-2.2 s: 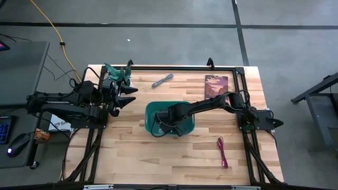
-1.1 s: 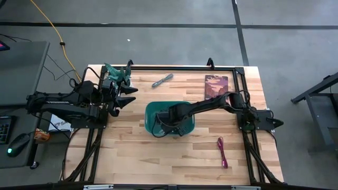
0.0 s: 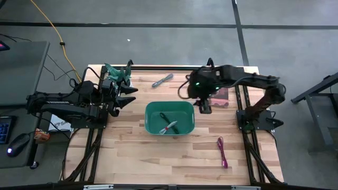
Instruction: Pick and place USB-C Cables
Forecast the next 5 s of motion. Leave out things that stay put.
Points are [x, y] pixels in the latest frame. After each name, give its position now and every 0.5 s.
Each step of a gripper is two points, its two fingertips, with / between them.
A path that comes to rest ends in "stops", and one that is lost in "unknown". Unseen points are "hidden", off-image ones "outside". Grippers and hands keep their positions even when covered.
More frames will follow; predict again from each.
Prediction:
robot's right gripper: [194, 105]/[193, 100] [205, 95]/[205, 89] [198, 100]/[198, 95] [198, 99]/[198, 94] [199, 98]/[198, 94] [206, 126]/[206, 126] [226, 147]/[230, 146] [220, 151]/[225, 150] [222, 150]/[226, 149] [225, 149]/[225, 149] [224, 150]/[225, 150]

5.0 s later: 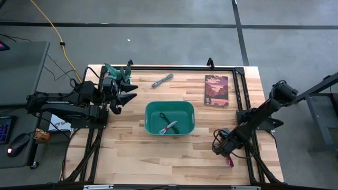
magenta coiled cable: [225, 153] [215, 138] [207, 113] [206, 90] [204, 93] [202, 101] [198, 101] [180, 104] [176, 106] [171, 107] [164, 105]
robot's left gripper: [138, 87]/[137, 94] [138, 88]/[137, 95] [138, 88]/[137, 95] [138, 88]/[137, 95] [138, 88]/[137, 95] [138, 88]/[137, 95] [139, 85]/[139, 92] [163, 96]/[163, 103] [175, 98]/[175, 105] [176, 102]/[176, 104] [176, 104]/[176, 104]
robot's right gripper: [224, 149]/[224, 149] [213, 140]/[213, 140] [205, 112]/[205, 112] [201, 84]/[201, 84] [203, 98]/[203, 98] [201, 100]/[201, 100] [196, 100]/[196, 100] [178, 105]/[178, 105] [171, 107]/[171, 107] stops

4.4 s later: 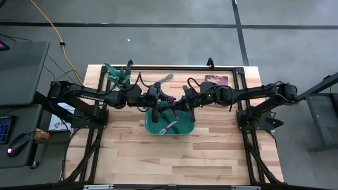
magenta coiled cable: [173, 108] [165, 105] [158, 103] [151, 100] [145, 101] [142, 101] [142, 101] [159, 104] hidden hidden hidden
robot's left gripper: [176, 101]/[176, 106] [176, 104]/[176, 104] [174, 100]/[174, 100] [154, 95]/[154, 95] [142, 95]/[142, 95] [143, 96]/[143, 96] [143, 96]/[143, 96] [163, 99]/[163, 99] [177, 111]/[177, 111] [176, 121]/[176, 121] [175, 124]/[175, 125]
robot's right gripper: [171, 107]/[171, 107] [171, 108]/[171, 106] [174, 109]/[173, 103] [194, 102]/[194, 94] [207, 96]/[206, 89] stops

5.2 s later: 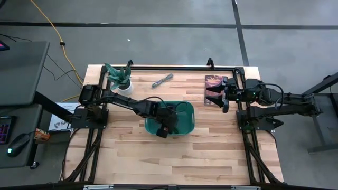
robot's left gripper: [175, 124]/[175, 125] [176, 122]/[174, 127] [176, 118]/[174, 126] [163, 93]/[163, 102] [142, 82]/[143, 90] [142, 84]/[143, 91] [142, 84]/[143, 91] [153, 76]/[158, 81] [154, 82]/[160, 86] stops

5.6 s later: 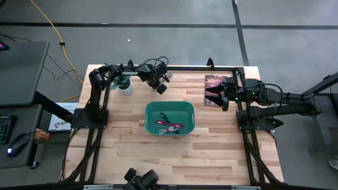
grey coiled cable: [163, 80] [165, 58] [161, 74] [162, 99] [162, 101] [170, 108] [176, 116] [172, 121] [171, 120] stops
robot's left gripper: [156, 86]/[156, 86] [160, 67]/[160, 68] [159, 84]/[159, 84] [160, 111]/[160, 111] [161, 111]/[161, 111] [164, 112]/[164, 113] [166, 115]/[166, 115] [162, 119]/[162, 119] [162, 117]/[161, 118] [162, 116]/[161, 120] [162, 115]/[161, 121]

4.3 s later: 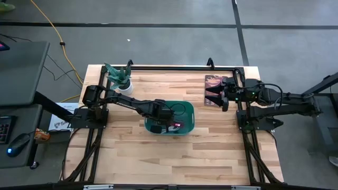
robot's left gripper: [162, 117]/[161, 119] [162, 115]/[161, 121] [165, 113]/[163, 119] [174, 97]/[174, 105] [162, 82]/[162, 82] [153, 103]/[153, 103] [153, 100]/[153, 100] [154, 101]/[154, 101] [139, 99]/[139, 99] [130, 103]/[130, 103] [128, 103]/[128, 103]
robot's right gripper: [205, 96]/[206, 89] [205, 96]/[205, 89] [205, 96]/[205, 89] [205, 96]/[206, 90] [205, 96]/[206, 90] [205, 96]/[205, 90] [206, 96]/[205, 93] [206, 97]/[206, 97] [206, 98]/[206, 98] [207, 101]/[207, 101] [207, 100]/[207, 100]

